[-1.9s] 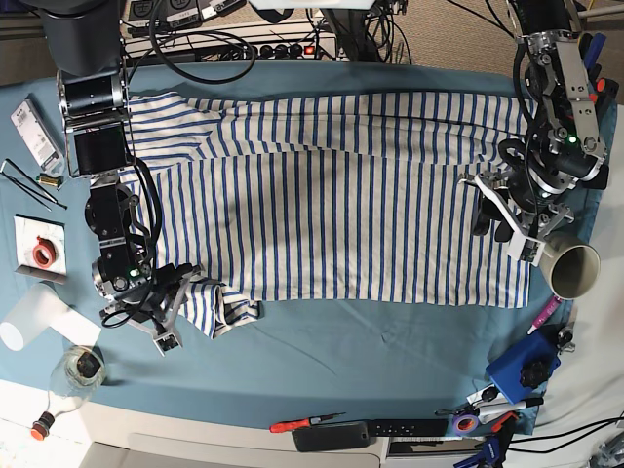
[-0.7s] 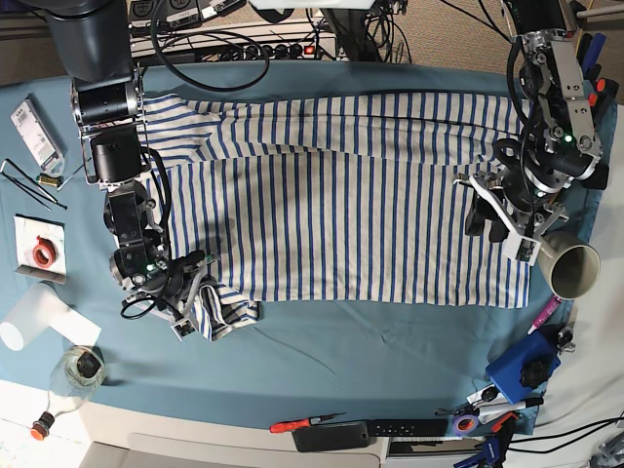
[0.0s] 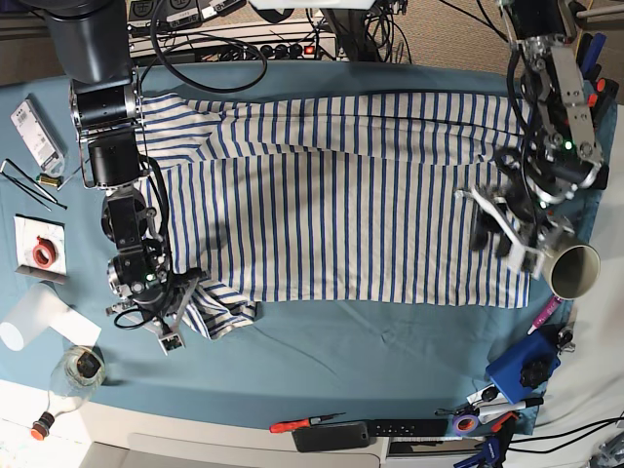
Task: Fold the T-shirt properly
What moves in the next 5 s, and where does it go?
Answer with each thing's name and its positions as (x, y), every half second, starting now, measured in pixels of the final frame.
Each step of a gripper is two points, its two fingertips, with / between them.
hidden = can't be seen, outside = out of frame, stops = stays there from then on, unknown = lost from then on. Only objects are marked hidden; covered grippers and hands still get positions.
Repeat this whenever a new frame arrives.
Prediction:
robot's left gripper: (497, 260)/(475, 254) (516, 316)/(495, 314) (503, 331)/(483, 323) (527, 313)/(509, 306) (526, 301)/(508, 294) (519, 298)/(501, 291) (506, 293)/(505, 292) (518, 302)/(517, 301) (524, 296)/(522, 296) (516, 326)/(514, 326) (543, 302)/(541, 301)
robot's right gripper: (169, 298)/(168, 299) (174, 300)/(173, 300) (174, 298)/(173, 298) (173, 297)/(173, 297) (173, 297)/(172, 297) (173, 297)/(173, 297) (173, 297)/(172, 297) (174, 299)/(173, 299) (173, 318)/(172, 318) (164, 303)/(163, 303) (149, 301)/(148, 301)

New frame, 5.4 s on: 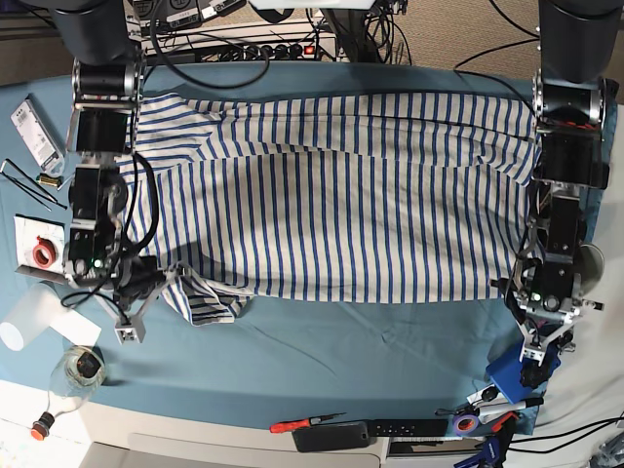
blue and white striped T-shirt: (318, 198) (318, 193) (318, 187) (318, 181) (318, 177) (317, 174) stops
robot's left gripper: (541, 301)/(540, 301) (533, 279)/(532, 279) (552, 257)/(551, 257) (536, 260)/(535, 260) (530, 248)/(528, 248) (553, 221)/(551, 221) (552, 199)/(551, 199) stops
robot's right gripper: (156, 278)/(155, 278) (134, 268)/(133, 268) (107, 260)/(106, 259) (112, 243)/(111, 243) (91, 226)/(90, 226) (72, 225)/(71, 225) (75, 196)/(75, 196) (98, 206)/(88, 207) (150, 249)/(133, 255) (181, 257)/(159, 268) (191, 239)/(171, 246)

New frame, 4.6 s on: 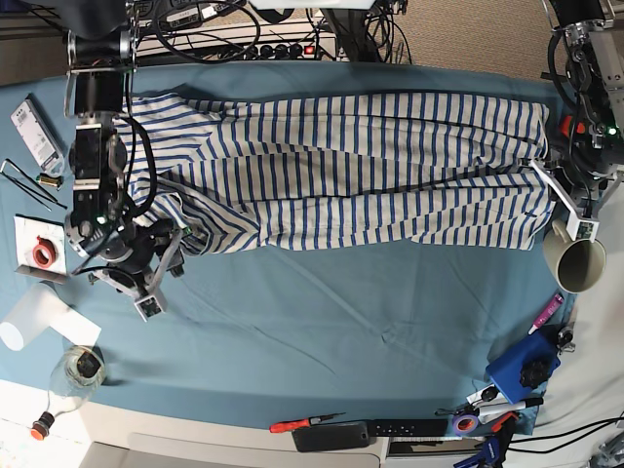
robot's right gripper: (176, 256)/(155, 266) (189, 231)/(169, 239) (178, 258)/(178, 258) (190, 235)/(172, 246) (190, 226)/(173, 236) (192, 232)/(191, 233) (185, 254)/(184, 255) (170, 265)/(169, 265) (189, 258)/(182, 262) (212, 260)/(200, 267) (198, 257)/(186, 263)

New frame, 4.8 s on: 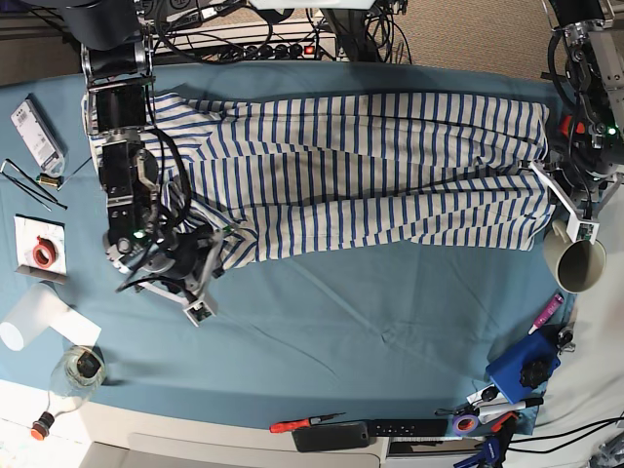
robot's left gripper: (553, 204)/(551, 204) (553, 205)/(551, 204) (553, 205)/(551, 204) (553, 204)/(551, 204) (551, 187)/(549, 187) (550, 182)/(549, 182) stops
robot's right gripper: (215, 260)/(203, 267) (202, 251)/(190, 256) (198, 238)/(198, 238) (200, 247)/(199, 247) (221, 206)/(220, 206) (184, 204)/(184, 204) (174, 237)/(161, 244) (187, 244)/(177, 254) (191, 221)/(182, 232) (190, 227)/(181, 239) (204, 225)/(189, 245)

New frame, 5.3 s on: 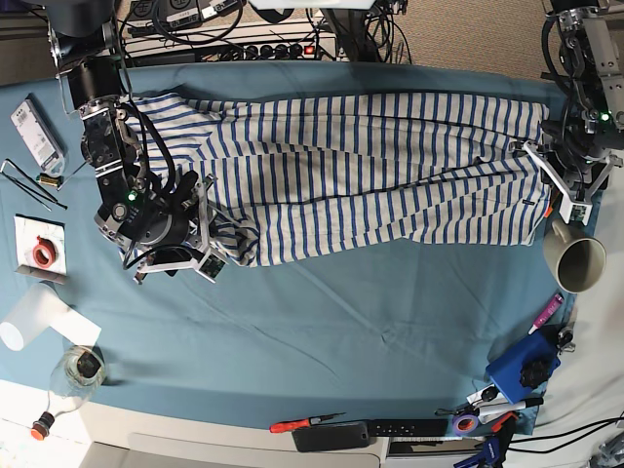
blue and white striped T-shirt: (313, 174) (313, 174) (313, 174) (313, 174) (314, 173) (315, 168) (313, 163) stops
robot's left gripper: (546, 184)/(544, 184) (546, 184)/(544, 184) (546, 184)/(544, 184) (546, 184)/(544, 184) (545, 183)/(544, 183) (545, 183)/(544, 183) (545, 180)/(543, 179) (544, 173)/(543, 173) stops
robot's right gripper: (203, 225)/(188, 245) (195, 216)/(180, 235) (199, 218)/(190, 230) (199, 242)/(199, 243) (185, 213)/(184, 214) (139, 191)/(138, 192) (107, 155)/(106, 156) (84, 149)/(83, 150) (92, 137)/(92, 138) (115, 135)/(103, 142) (115, 170)/(90, 181)

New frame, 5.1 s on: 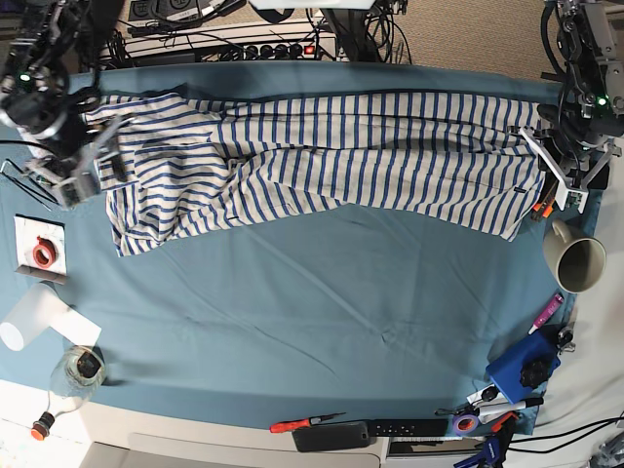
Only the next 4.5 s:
blue and white striped T-shirt: (311, 160) (311, 160) (311, 160) (311, 160) (311, 158) (308, 154) (305, 150) stops
robot's left gripper: (543, 171)/(542, 171) (543, 171)/(541, 171) (543, 173)/(541, 172) (543, 174)/(541, 174) (544, 174)/(542, 174) (543, 172)/(542, 172) (542, 158)/(540, 158) (537, 145)/(535, 144) (545, 150)/(521, 145) (535, 165)/(511, 160)
robot's right gripper: (129, 166)/(105, 177) (164, 180)/(141, 189) (169, 180)/(167, 181) (171, 189)/(169, 190) (116, 162)/(114, 163) (87, 136)/(86, 137) (83, 135)/(81, 135) (80, 133)/(78, 134) (98, 134)/(85, 139) (96, 159)/(83, 163)

